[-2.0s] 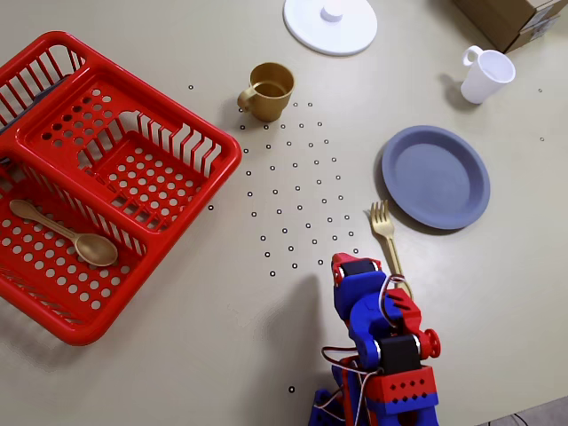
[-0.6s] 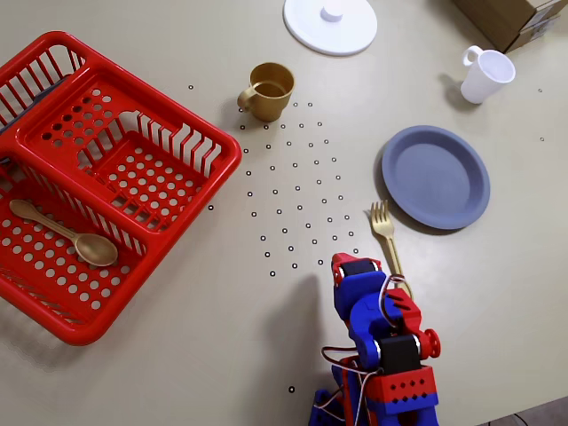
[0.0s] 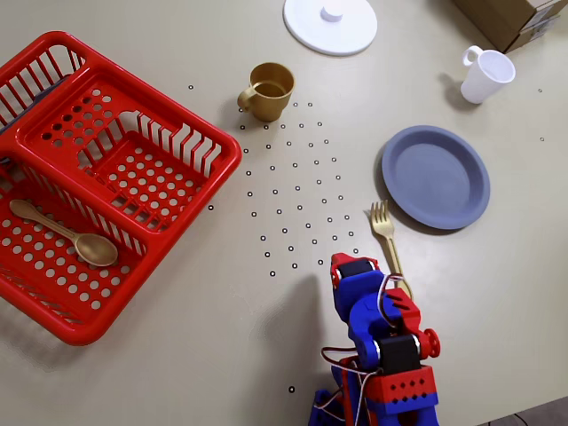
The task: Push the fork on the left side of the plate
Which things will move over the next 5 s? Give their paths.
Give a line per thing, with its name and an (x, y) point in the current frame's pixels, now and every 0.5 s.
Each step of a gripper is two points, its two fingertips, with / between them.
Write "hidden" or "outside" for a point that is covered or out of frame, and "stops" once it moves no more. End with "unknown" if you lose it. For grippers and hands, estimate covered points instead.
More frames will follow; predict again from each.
gold plastic fork: (391, 254) (391, 254) (391, 254) (391, 254) (391, 254) (391, 254) (391, 254) (391, 254) (390, 249) (387, 237) (383, 223)
red and blue gripper: (341, 284)/(348, 283) (342, 288)/(349, 286) (362, 294)/(367, 290) (397, 310)/(399, 304) (414, 310)/(416, 304) (422, 319)/(424, 313) (414, 328)/(417, 321) (409, 320)/(412, 314) (405, 311)/(407, 305) (402, 298)/(404, 292) (401, 282)/(402, 275)

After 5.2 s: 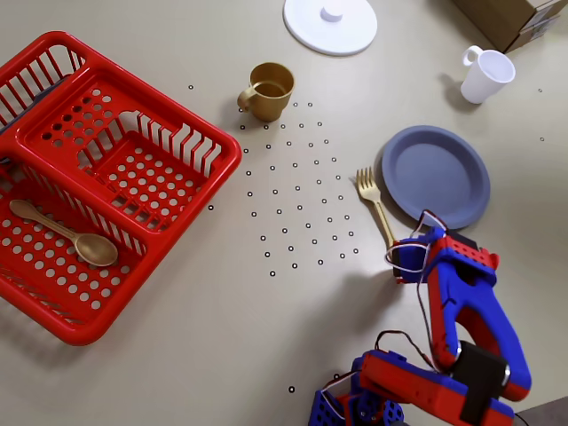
gold plastic fork: (381, 217) (377, 206) (374, 201) (374, 199) (374, 199) (374, 199) (374, 199) (374, 198) (374, 196) hidden hidden
red and blue gripper: (400, 274)/(401, 268) (398, 261)/(399, 255) (394, 257)/(395, 251) (378, 246)/(381, 240) (355, 227)/(359, 223) (351, 209)/(356, 205) (347, 192)/(352, 188) (347, 180)/(352, 176) (352, 177)/(357, 174) (348, 173)/(353, 170) (341, 169)/(346, 167)

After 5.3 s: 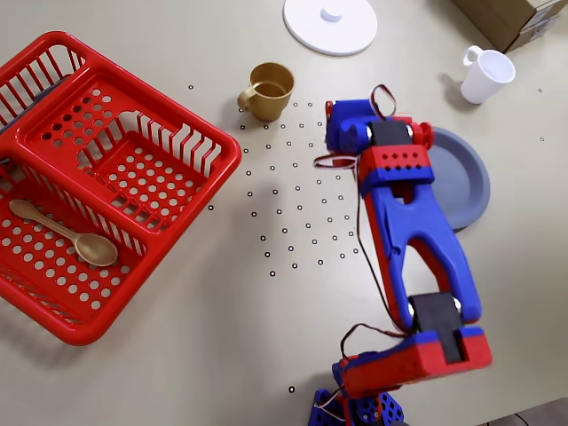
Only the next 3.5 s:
red and blue gripper: (336, 167)/(343, 165) (347, 221)/(354, 219) (355, 277)/(362, 276) (354, 281)/(361, 281) (354, 286)/(361, 286) stops

